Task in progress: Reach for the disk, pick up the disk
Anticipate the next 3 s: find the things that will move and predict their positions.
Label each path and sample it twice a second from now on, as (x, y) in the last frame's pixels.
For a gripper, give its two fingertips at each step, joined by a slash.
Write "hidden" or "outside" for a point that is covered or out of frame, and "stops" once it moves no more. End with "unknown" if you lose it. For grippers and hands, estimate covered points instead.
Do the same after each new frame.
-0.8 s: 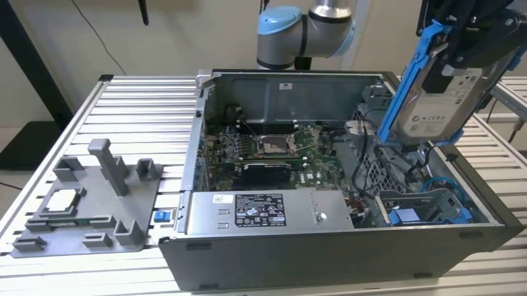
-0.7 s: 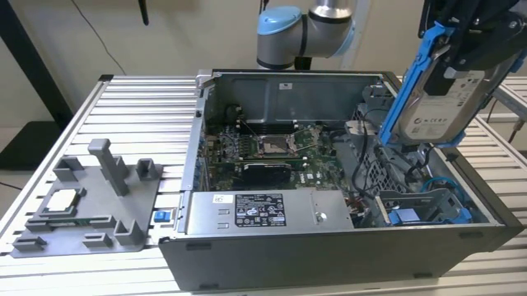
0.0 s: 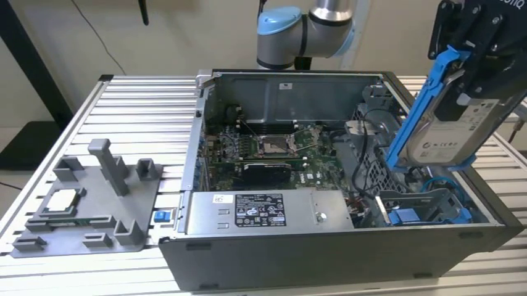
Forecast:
hard disk in blue caddy: (459, 116) (463, 128) (464, 138) (462, 145) (460, 151) (457, 158) (455, 163)
gripper: (441, 111)/(441, 111) (446, 128)/(446, 128) (447, 142)/(447, 142) (443, 150)/(443, 150) (439, 156)/(439, 156) (438, 161)/(438, 161) (438, 161)/(438, 161)

